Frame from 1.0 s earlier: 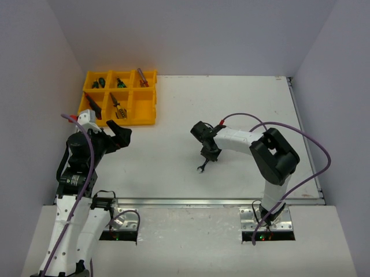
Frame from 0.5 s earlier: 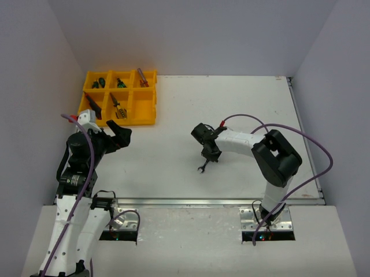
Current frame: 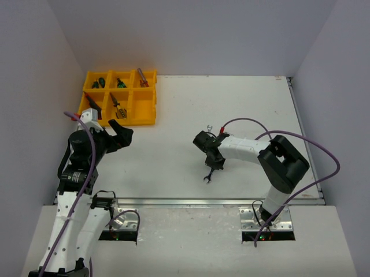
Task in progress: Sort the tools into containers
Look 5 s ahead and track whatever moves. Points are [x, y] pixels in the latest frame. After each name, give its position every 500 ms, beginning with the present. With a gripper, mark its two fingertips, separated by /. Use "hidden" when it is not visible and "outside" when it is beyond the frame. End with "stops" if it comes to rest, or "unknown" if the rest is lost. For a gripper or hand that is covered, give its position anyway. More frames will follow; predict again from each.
larger silver wrench: [213, 167] [214, 165] [203, 163] [191, 162] [187, 161] [174, 137] [143, 109] stops
robot's left gripper: [113, 135]/[132, 131] [129, 138]/[145, 135] [163, 150]/[174, 149] [176, 152]/[185, 149] [191, 150]/[191, 150] [173, 126]/[173, 126] [133, 93]/[134, 93] [135, 92]/[139, 89] [129, 80]/[148, 70] [126, 122]/[145, 116] [126, 129]/[145, 125]
robot's right gripper: [215, 168]/[215, 168] [215, 167]/[215, 167] [204, 164]/[204, 164] [191, 162]/[191, 162] [186, 162]/[186, 162] [188, 156]/[207, 153] [207, 154]/[227, 154] [208, 155]/[228, 155] [202, 143]/[218, 144] [204, 139]/[212, 139] [207, 137]/[210, 138]

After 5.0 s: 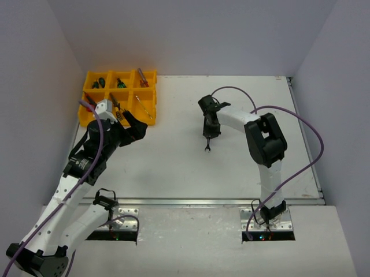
smaller silver wrench: [208, 138] [206, 147] [198, 148] [188, 145] [181, 127] [150, 100] [142, 100] [142, 103] stops
robot's left gripper: [126, 130]/[145, 125] [142, 135]/[159, 131] [174, 138]/[183, 136] [189, 135]/[190, 135] [185, 119]/[185, 119] [136, 83]/[136, 83] [133, 92]/[138, 90] [121, 80]/[140, 70] [96, 114]/[119, 107] [91, 133]/[114, 129] [90, 134]/[113, 130]
robot's right gripper: [207, 137]/[210, 138] [208, 145]/[209, 145] [195, 142]/[196, 142] [187, 145]/[188, 145] [187, 146]/[205, 141] [208, 146]/[228, 142] [210, 150]/[231, 146] [212, 149]/[233, 145] [239, 142]/[263, 140] [256, 149]/[281, 146] [254, 151]/[279, 148]

